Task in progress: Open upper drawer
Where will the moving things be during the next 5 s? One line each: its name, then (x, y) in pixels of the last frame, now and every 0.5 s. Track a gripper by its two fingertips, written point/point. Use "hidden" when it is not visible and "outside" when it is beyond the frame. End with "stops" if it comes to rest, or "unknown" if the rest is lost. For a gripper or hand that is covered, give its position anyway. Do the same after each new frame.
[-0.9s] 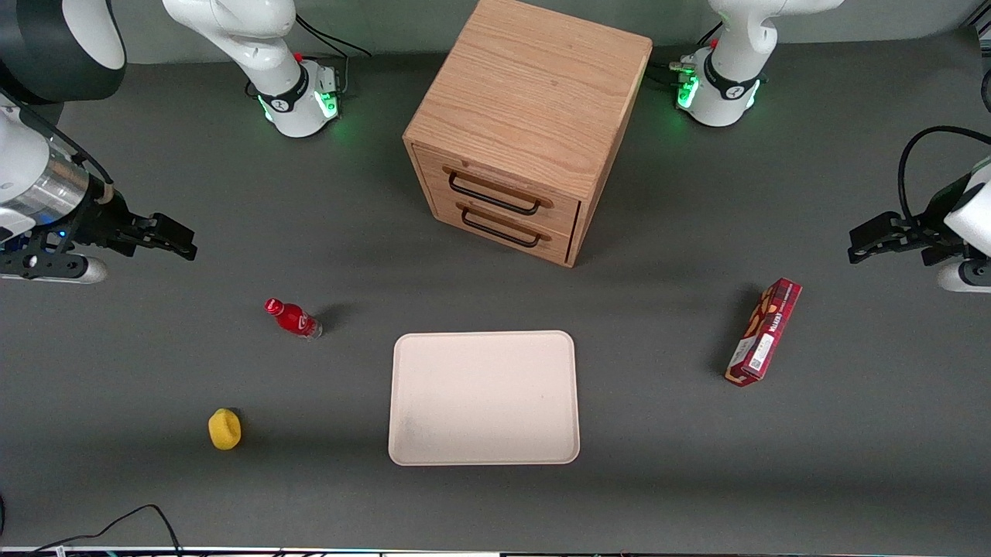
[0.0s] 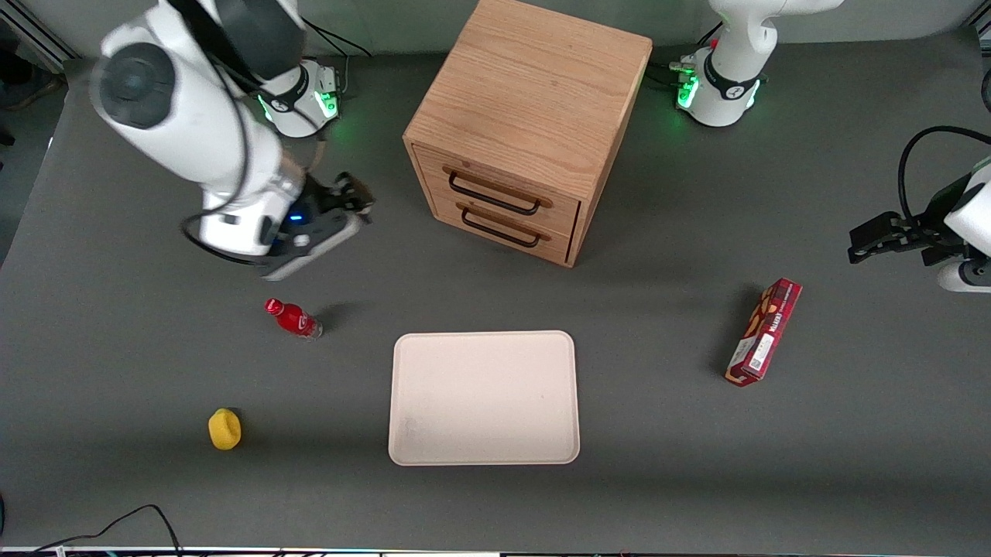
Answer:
wooden upper drawer with black handle: (517, 139) (517, 139) (517, 139) (517, 139) (517, 139) (512, 151) (504, 167) (495, 187) (486, 206) (478, 226) (472, 237)
gripper: (317, 252)/(366, 221) (444, 270)/(473, 225) (472, 250)/(496, 205) (475, 239)/(496, 195) (473, 244)/(493, 199) (469, 267)/(488, 223) (461, 285)/(480, 240) (451, 302)/(471, 258) (432, 327)/(452, 282) (413, 343)/(434, 298) (400, 354)/(422, 308)

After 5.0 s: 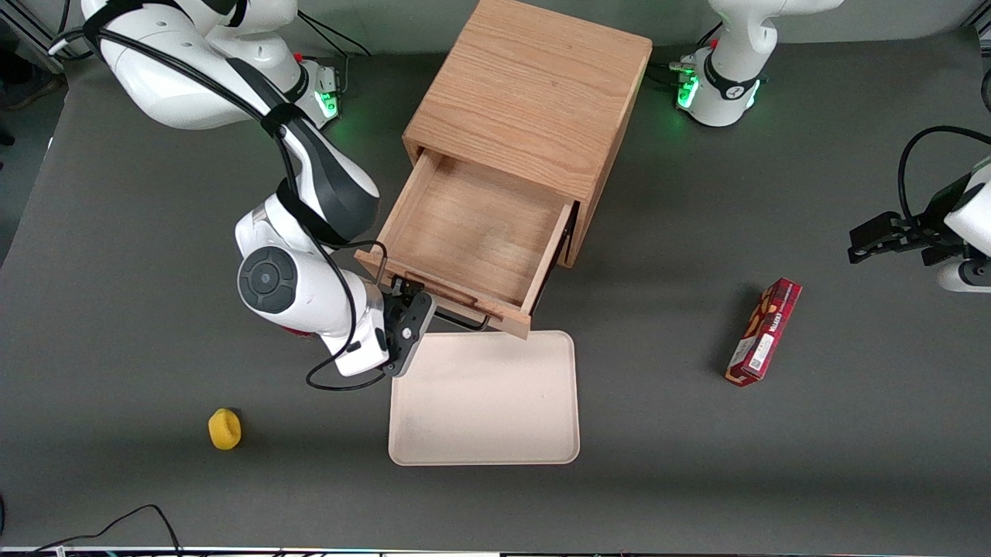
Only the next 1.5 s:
gripper: (401, 353)/(423, 307) (392, 362)/(415, 315) (391, 366)/(413, 318) (354, 363)/(386, 310)

